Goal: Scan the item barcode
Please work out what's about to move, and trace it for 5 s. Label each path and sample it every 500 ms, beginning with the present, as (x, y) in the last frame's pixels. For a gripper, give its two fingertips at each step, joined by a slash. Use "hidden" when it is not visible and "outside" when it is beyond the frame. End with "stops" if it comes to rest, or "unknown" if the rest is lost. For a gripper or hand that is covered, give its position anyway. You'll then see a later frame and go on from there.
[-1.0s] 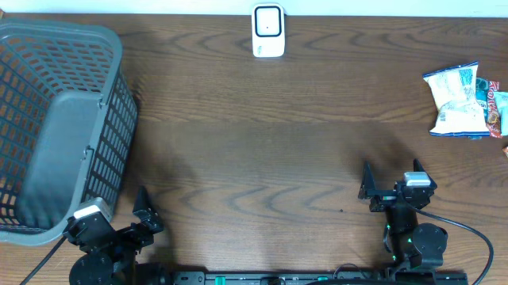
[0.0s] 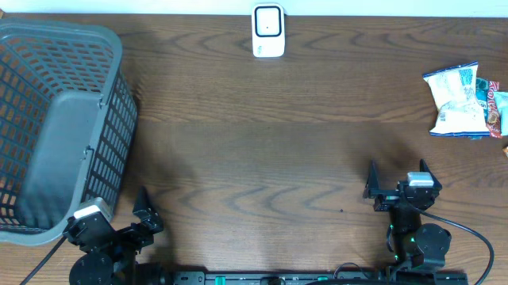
robot's left gripper: (100, 204)/(142, 188) (100, 204)/(142, 188) (100, 204)/(143, 188) (98, 206)/(141, 189) (99, 168)/(138, 153) (110, 162)/(152, 153) (113, 168)/(155, 159) (113, 168)/(155, 159) (114, 168)/(156, 160) (119, 166)/(162, 160) (122, 165)/(164, 160)

